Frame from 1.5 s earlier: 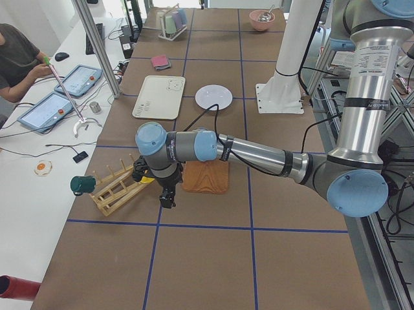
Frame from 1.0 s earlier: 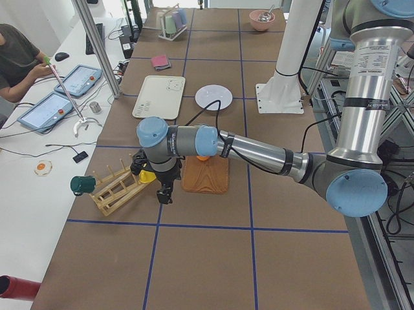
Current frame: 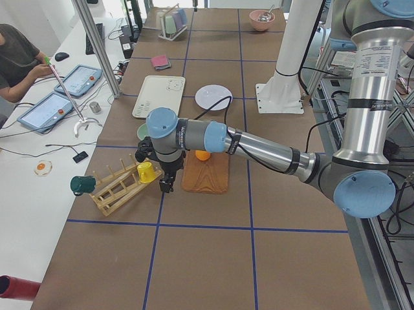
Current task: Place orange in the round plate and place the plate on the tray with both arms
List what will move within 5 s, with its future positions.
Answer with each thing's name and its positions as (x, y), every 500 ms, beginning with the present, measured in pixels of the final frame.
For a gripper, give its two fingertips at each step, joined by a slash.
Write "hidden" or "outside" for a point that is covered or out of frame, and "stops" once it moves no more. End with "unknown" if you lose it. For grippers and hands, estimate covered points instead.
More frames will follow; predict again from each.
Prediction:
orange: (203, 153) (203, 153) (203, 153) (203, 153) (203, 153) (203, 153) (203, 153) (203, 153) (204, 142) (205, 124) (207, 106)
robot's left gripper: (170, 191)/(180, 170) (162, 198)/(174, 178) (169, 180)/(181, 163) (177, 164)/(187, 150) (190, 159)/(199, 145) (198, 155)/(207, 142) (200, 156)/(208, 143) (198, 159)/(207, 147) (196, 158)/(204, 146) (198, 153)/(204, 144) (200, 112)/(205, 103)

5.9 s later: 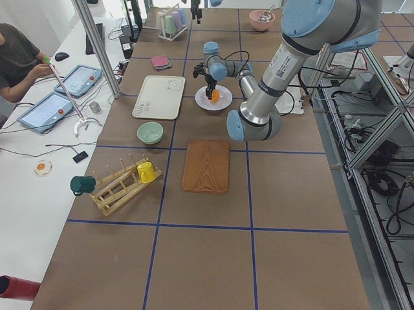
round white plate: (213, 98) (213, 98) (213, 98) (213, 98) (213, 98) (213, 98) (213, 98) (213, 98) (213, 98) (212, 98) (201, 93)
robot's left gripper: (210, 99)/(213, 92) (211, 98)/(215, 89) (206, 97)/(211, 87) (193, 107)/(199, 96) (181, 119)/(189, 107) stops
robot's right gripper: (199, 24)/(194, 20) (199, 24)/(194, 20) (199, 32)/(194, 28) (201, 53)/(198, 50) (208, 72)/(209, 72) (213, 77)/(216, 81) (211, 79)/(215, 84) (210, 82)/(214, 86) (211, 86)/(214, 88) (213, 88)/(213, 89) (208, 81)/(208, 82)

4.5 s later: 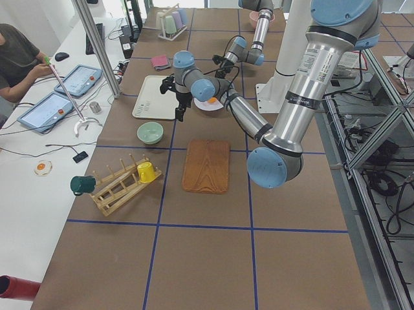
orange: (212, 97) hidden hidden hidden (155, 90) (155, 92) stops
round white plate: (212, 98) (201, 93) (190, 88) (172, 87) (158, 90) (159, 92) stops
robot's left gripper: (181, 121)/(188, 108) (181, 121)/(188, 108) (183, 121)/(191, 108) (188, 122)/(195, 109) (188, 121)/(196, 108) (189, 121)/(196, 108) (189, 121)/(196, 108) (191, 125)/(199, 112) (186, 140)/(197, 128) (177, 158)/(191, 145) (169, 187)/(184, 171)
robot's right gripper: (213, 88)/(213, 89) (207, 81)/(207, 81) (187, 74)/(187, 74) (170, 77)/(170, 78) (164, 78)/(165, 79) (162, 75)/(167, 81) (175, 65)/(181, 73) (180, 53)/(184, 56) (182, 34)/(180, 30) (193, 20)/(188, 16) (201, 11)/(195, 7)

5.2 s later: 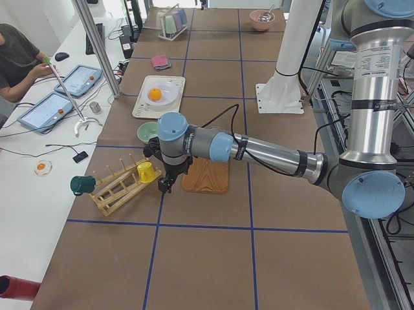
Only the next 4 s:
robot's left gripper: (170, 194)/(185, 177) (176, 200)/(189, 181) (181, 200)/(192, 180) (180, 197)/(190, 177) (179, 193)/(189, 173) (178, 194)/(188, 174) (179, 195)/(187, 175) (179, 196)/(186, 175) (176, 199)/(182, 178)

